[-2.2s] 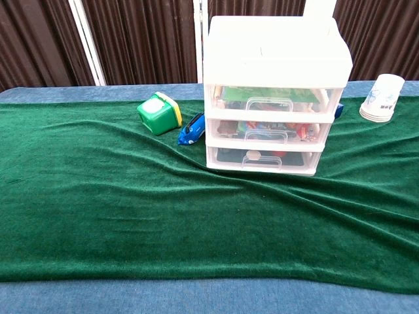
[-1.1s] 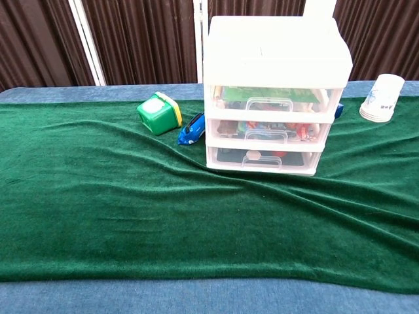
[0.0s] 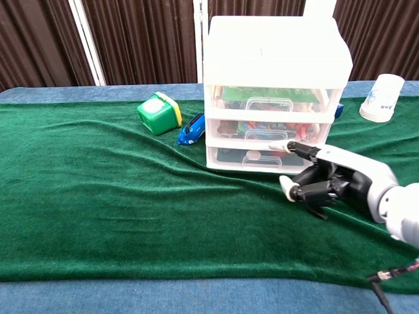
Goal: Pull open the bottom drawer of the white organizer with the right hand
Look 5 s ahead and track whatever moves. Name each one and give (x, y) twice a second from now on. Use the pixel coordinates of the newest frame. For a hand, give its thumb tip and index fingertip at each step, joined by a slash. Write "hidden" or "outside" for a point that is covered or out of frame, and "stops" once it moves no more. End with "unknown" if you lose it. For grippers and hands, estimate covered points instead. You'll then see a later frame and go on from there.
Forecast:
right robot hand: (282, 177)/(269, 146) (267, 174)/(259, 143) (262, 168)/(256, 139) (257, 168)/(251, 141) (253, 164)/(245, 141) (257, 163)/(249, 139) (256, 164)/(245, 142) (258, 164)/(242, 147) (267, 162)/(245, 149) (273, 147)/(249, 125) (289, 141)/(266, 116)

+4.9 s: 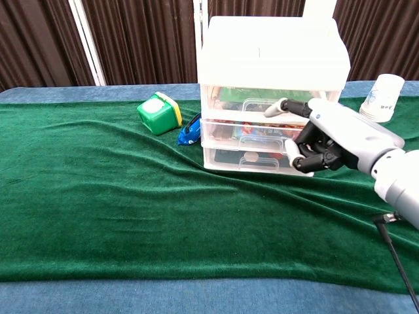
clear plastic drawer with snacks and toys: (264, 135) (264, 135) (264, 135) (264, 135) (264, 135) (264, 138) (266, 142) (269, 147) (271, 151) (275, 154) (279, 157)
right robot hand: (288, 140)/(265, 115) (295, 144)/(273, 121) (296, 141)/(275, 118) (302, 141)/(281, 119) (310, 141)/(287, 123) (310, 144)/(290, 134) (312, 148)/(295, 146) (317, 153)/(301, 156) (323, 156)/(307, 162) (335, 159)/(317, 163) (349, 161)/(330, 166)

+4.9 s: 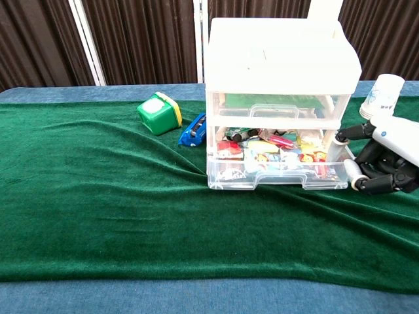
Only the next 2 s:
clear plastic drawer with snacks and toys: (278, 156) (282, 161) (285, 164) stops
right robot hand: (348, 160)/(328, 165) (357, 164)/(338, 169) (360, 168)/(342, 173) (368, 159)/(338, 132) (401, 131)/(368, 97)

